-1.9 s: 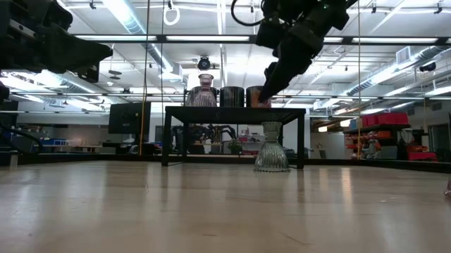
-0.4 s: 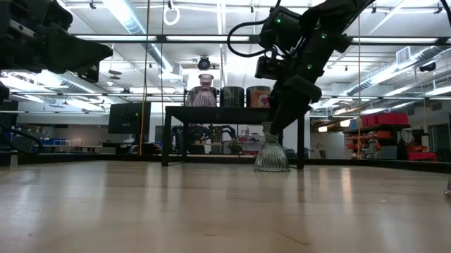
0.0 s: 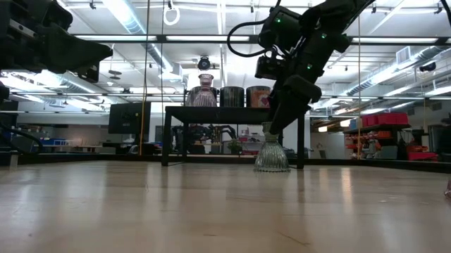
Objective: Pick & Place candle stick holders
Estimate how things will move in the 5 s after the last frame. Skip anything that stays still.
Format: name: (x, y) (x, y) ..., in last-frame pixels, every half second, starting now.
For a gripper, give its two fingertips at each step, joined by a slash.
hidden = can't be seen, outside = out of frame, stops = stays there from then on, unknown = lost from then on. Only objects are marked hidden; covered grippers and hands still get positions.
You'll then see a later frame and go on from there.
green ribbed glass candlestick holder: (271, 150) (271, 150) (271, 150) (271, 150) (271, 150) (271, 150) (269, 142) (266, 132) (263, 122) (254, 96) (250, 78)
robot's right gripper: (270, 134)/(265, 131) (270, 133)/(265, 132) (270, 133)/(265, 132) (269, 133)/(266, 132) (269, 133)/(266, 132) (269, 133)/(266, 132) (269, 132)/(266, 131) (268, 121)/(266, 121) (265, 109)/(262, 111) (252, 73)/(250, 77) (248, 51)/(247, 56)

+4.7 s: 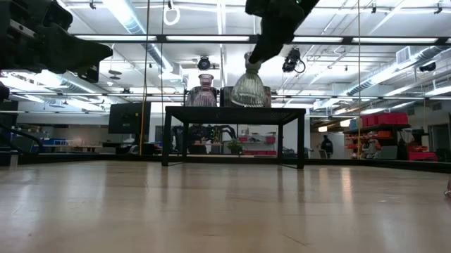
green ribbed glass candlestick holder: (250, 84) (250, 74) (250, 65) (249, 55) (250, 53) (248, 51) (245, 52) (247, 67) (245, 78) (243, 73) (242, 72)
robot's right gripper: (250, 63)/(249, 67) (247, 47)/(246, 53) (249, 46)/(248, 51) (250, 35)/(249, 41) (252, 33)/(251, 39) (250, 29)/(250, 36) (244, 32)/(244, 38) (244, 49)/(245, 53) (240, 65)/(242, 67) (241, 60)/(242, 62) (239, 52)/(241, 55)

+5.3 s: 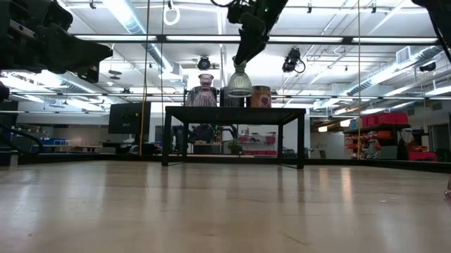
green ribbed glass candlestick holder: (240, 79) (238, 84) (236, 88) (235, 91) stops
robot's right gripper: (236, 65)/(238, 67) (230, 74)/(233, 75) (231, 75)/(234, 77) (231, 75)/(234, 77) (232, 76)/(236, 78) (232, 75)/(236, 77) (231, 82)/(235, 84) (231, 83)/(235, 85) (230, 82)/(235, 85) (229, 82)/(236, 85) (232, 77)/(239, 81)

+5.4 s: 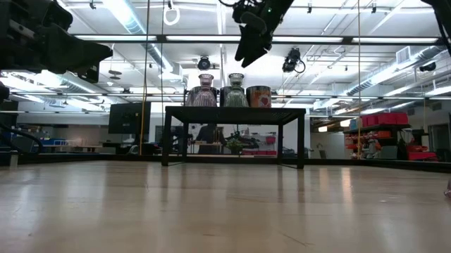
robot's right gripper: (236, 60)/(242, 66) (235, 47)/(239, 54) (232, 30)/(230, 40) (231, 19)/(227, 32) (231, 13)/(226, 28) (230, 9)/(226, 27) (245, 5)/(237, 25) (293, 5)/(269, 27) outside/(314, 17) outside/(347, 9) outside/(370, 24)

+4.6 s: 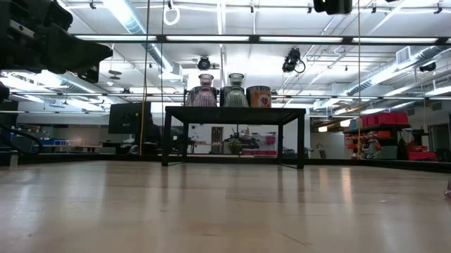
robot's right gripper: outside/(351, 12) outside/(376, 31) outside/(394, 41) outside/(405, 89) outside/(406, 102) outside/(425, 109) outside/(434, 120) outside/(431, 128) outside/(435, 127) outside/(438, 126) outside/(440, 126)

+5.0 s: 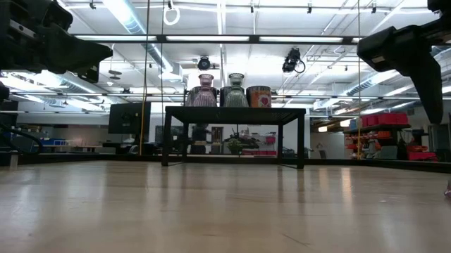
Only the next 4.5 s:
pink ribbed glass candlestick holder: (449, 190) (449, 190) (447, 183) (447, 180) (447, 180) (447, 175) (445, 136) (437, 51) hidden hidden
robot's right gripper: outside/(440, 126) outside outside outside outside outside outside outside outside outside

